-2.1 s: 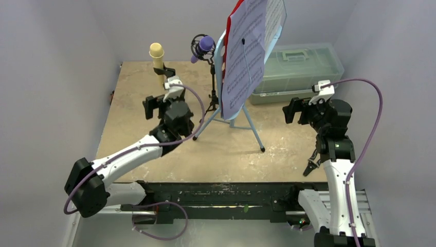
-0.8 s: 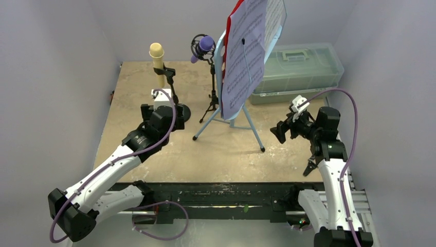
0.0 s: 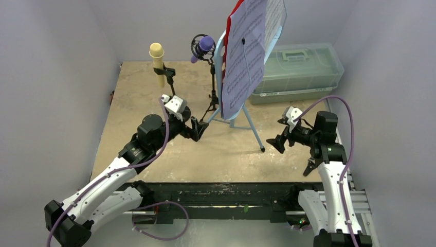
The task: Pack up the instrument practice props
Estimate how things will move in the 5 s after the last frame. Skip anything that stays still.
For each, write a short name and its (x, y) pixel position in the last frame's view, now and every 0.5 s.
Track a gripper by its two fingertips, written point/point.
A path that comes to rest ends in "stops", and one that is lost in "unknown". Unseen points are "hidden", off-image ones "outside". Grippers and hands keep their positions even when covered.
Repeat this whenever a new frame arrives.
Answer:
light blue music stand with sheet music: (243, 66) (243, 66) (243, 66) (243, 66) (245, 66) (234, 69) (231, 69) (232, 71) (222, 74) (207, 81) (200, 82)
robot's left gripper: (190, 112)/(208, 123) (199, 99)/(216, 113) (220, 88)/(233, 104) (235, 73)/(243, 85) (243, 78)/(245, 81) (231, 83)/(233, 86) (232, 85)/(234, 88) (233, 88)/(235, 91) (226, 89)/(228, 92) (213, 97)/(215, 101) (209, 98)/(212, 102)

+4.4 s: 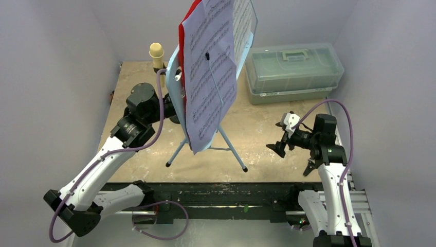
light blue music stand with sheet music: (208, 81) (201, 81) (195, 82) (188, 83) (185, 87) (181, 91) (177, 90) (172, 88) stops
robot's left gripper: (215, 96)/(217, 100) (210, 98)/(212, 102) (206, 98)/(208, 102) (201, 99)/(203, 104) (194, 103)/(197, 107) (177, 107)/(181, 110) (167, 105)/(171, 108) stops
robot's right gripper: (266, 144)/(276, 124) (266, 144)/(276, 124) (266, 144)/(276, 124) (266, 144)/(276, 124) (266, 144)/(275, 124) (265, 147)/(272, 127) (263, 152)/(268, 131) (233, 148)/(228, 126) (209, 144)/(203, 122) (182, 162)/(179, 140) (168, 146)/(169, 144)

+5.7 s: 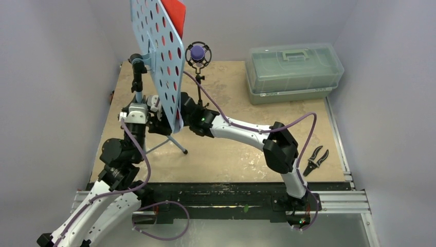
light blue music stand with sheet music: (160, 69) (149, 73) (143, 76) (139, 76) stops
robot's left gripper: (141, 94)/(146, 95) (133, 95)/(138, 95) (130, 92)/(135, 91) (129, 91)/(134, 90) (125, 99)/(137, 96) (115, 101)/(137, 97) (124, 106)/(150, 106) (138, 111)/(162, 116) (158, 117)/(178, 127) (176, 120)/(191, 131) (212, 143)/(226, 157)
robot's right gripper: (149, 130)/(150, 127) (147, 123)/(147, 120) (150, 118)/(150, 115) (151, 116)/(152, 113) (150, 121)/(151, 115) (152, 130)/(154, 112) (160, 131)/(159, 109) (174, 140)/(173, 119) (187, 150)/(185, 130) (214, 146)/(208, 125) (245, 133)/(249, 111)

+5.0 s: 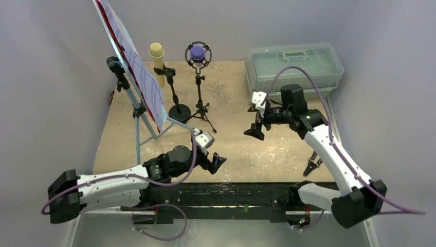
light blue music stand with sheet music: (138, 79) (138, 79) (138, 79) (136, 79) (120, 75) (104, 74) (95, 74) stops
robot's left gripper: (211, 143)/(225, 157) (208, 124)/(225, 132) (186, 125)/(192, 125) (160, 129)/(161, 129) (139, 131)/(140, 130) (125, 131)/(125, 130) (133, 128)/(134, 128) (154, 133)/(155, 132) (175, 145)/(181, 143) (207, 144)/(221, 151) (190, 108)/(209, 112)
robot's right gripper: (244, 133)/(248, 111) (259, 139)/(271, 121) (263, 137)/(277, 119) (263, 137)/(277, 120) (263, 137)/(278, 120) (263, 137)/(278, 120) (263, 137)/(278, 120) (263, 137)/(277, 120) (263, 137)/(278, 119) (265, 136)/(280, 119) (263, 135)/(276, 118)

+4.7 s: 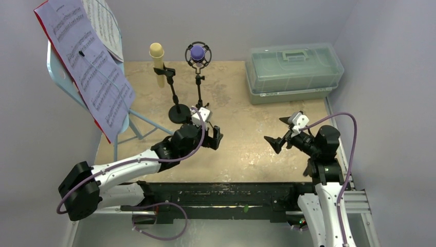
purple microphone: (198, 53) (198, 53) (199, 53) (217, 60) (253, 82) (260, 85) (262, 86) (262, 86) (262, 86) (264, 82) (268, 76)
black tripod microphone stand with shock mount: (200, 87) (200, 87) (201, 87) (212, 92) (243, 114) (251, 116) stops
robot's left gripper: (205, 126)/(222, 135) (185, 101)/(203, 104) (199, 91)/(202, 92) (214, 96)/(215, 97) (245, 119)/(246, 120) (250, 119)/(251, 120) (244, 118)/(256, 129) (239, 127)/(250, 140) (235, 132)/(247, 144) stops
robot's right gripper: (264, 136)/(279, 118) (263, 136)/(272, 119) (263, 139)/(273, 121) (264, 138)/(275, 120) (266, 140)/(275, 122) (267, 144)/(276, 124) (278, 116)/(286, 87) (264, 99)/(269, 69) (257, 95)/(261, 73) (257, 88)/(260, 73) (265, 84)/(267, 63)

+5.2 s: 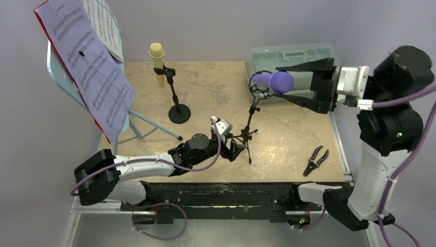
purple microphone: (275, 81) (299, 76) (303, 82) (295, 96) (293, 103) (290, 109) (286, 108) (282, 107) stops
robot's left gripper: (233, 135)/(245, 146) (230, 134)/(242, 146) (223, 135)/(239, 148) (222, 140)/(237, 153) (221, 141)/(235, 154) (220, 142)/(235, 155) (221, 142)/(236, 155) (226, 143)/(238, 157) (227, 136)/(238, 155) (233, 122)/(245, 140) (244, 115)/(252, 130)
robot's right gripper: (274, 90)/(278, 68) (304, 55)/(321, 38) (305, 65)/(320, 60) (294, 83)/(306, 81) (293, 91)/(302, 94) (304, 96)/(310, 102) (307, 99)/(313, 109) (304, 100)/(313, 113) (287, 111)/(297, 108) (281, 131)/(291, 118) (281, 127)/(295, 113)

